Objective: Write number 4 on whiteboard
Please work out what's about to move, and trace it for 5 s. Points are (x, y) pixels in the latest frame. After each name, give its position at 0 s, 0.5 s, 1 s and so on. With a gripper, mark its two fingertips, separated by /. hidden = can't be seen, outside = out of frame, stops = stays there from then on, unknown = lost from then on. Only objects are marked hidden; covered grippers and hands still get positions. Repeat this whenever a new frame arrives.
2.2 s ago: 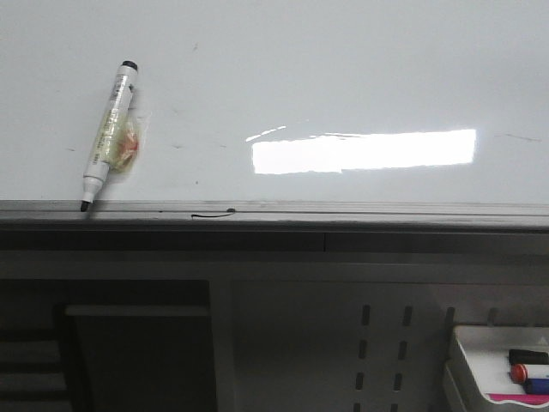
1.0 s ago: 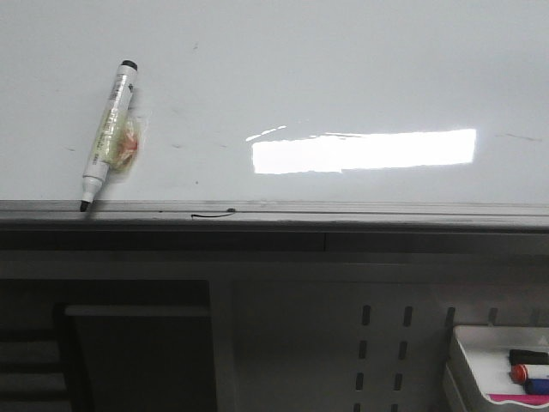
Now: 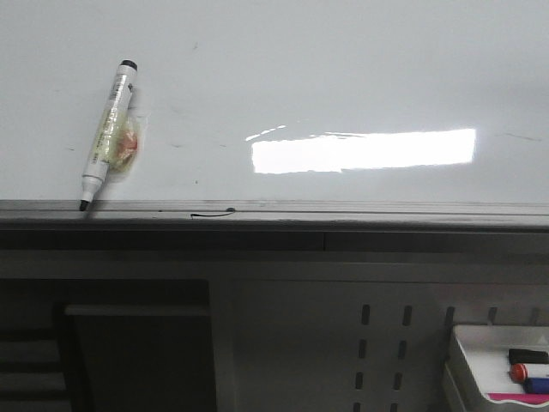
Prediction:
white marker with taped red magnet: (109, 135) (109, 135) (108, 135) (110, 132) (132, 105) (166, 43) (188, 0) (200, 0) (209, 0) (214, 1) (238, 12)
left gripper: outside outside (121, 143)/(79, 137) (135, 165)/(102, 154) (140, 130)/(115, 121) (165, 75)/(142, 60) (182, 32)/(158, 13) (190, 35)/(165, 13) (199, 37)/(172, 13) (199, 41)/(174, 15) (204, 47)/(180, 21)

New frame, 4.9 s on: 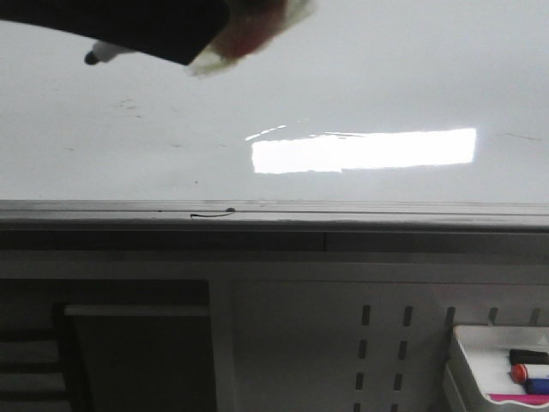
white marker with taped red magnet: (223, 3) (296, 48) (354, 79) (354, 54) (368, 39) (372, 47) (339, 81) (385, 79) (461, 58) (401, 8) (403, 43)
right gripper: outside outside (341, 96)/(336, 69) (328, 69)/(334, 48) (344, 53)/(348, 34) (348, 63)/(353, 41) (314, 98)/(319, 76) (355, 92)/(361, 71) (436, 68)/(441, 49) (383, 17)/(387, 6) (378, 53)/(381, 33)

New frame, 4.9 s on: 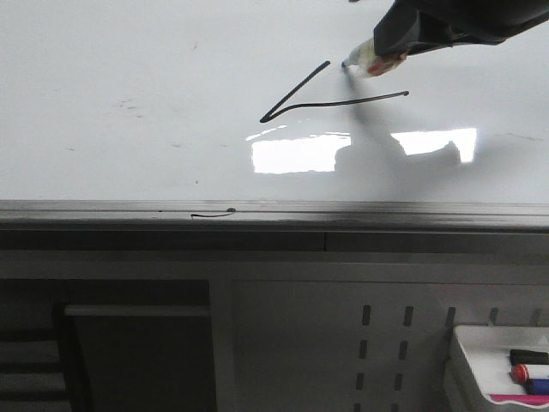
white marker with taped red magnet: (405, 38) (397, 63) (378, 146) hidden (267, 11) (225, 0) (196, 0) (189, 0) (190, 0) (193, 0) (218, 26)
left gripper: outside outside outside outside outside outside (213, 31)/(166, 5) (201, 40)/(161, 8) (187, 56)/(155, 14) (177, 70)/(151, 20) (198, 123)/(171, 58)
right gripper: (379, 49)/(383, 29) (371, 70)/(376, 48) (348, 157)/(353, 135) outside (266, 45)/(244, 9) outside outside outside outside outside outside

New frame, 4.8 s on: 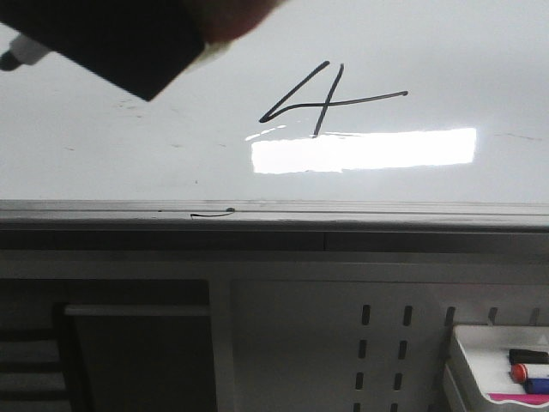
white marker with taped red magnet: (193, 0) (256, 65) (255, 70) (218, 40) (186, 26) (182, 63) (188, 69) (186, 71) (188, 85) stops
left gripper: (177, 73)/(150, 21) (229, 197)/(202, 112) (223, 196)/(197, 112) (222, 125)/(193, 88) (217, 75)/(186, 74) (208, 101)/(179, 95) (212, 106)/(181, 101) (211, 101)/(178, 99) (216, 98)/(178, 101) (224, 85)/(157, 98) (229, 77)/(144, 96)

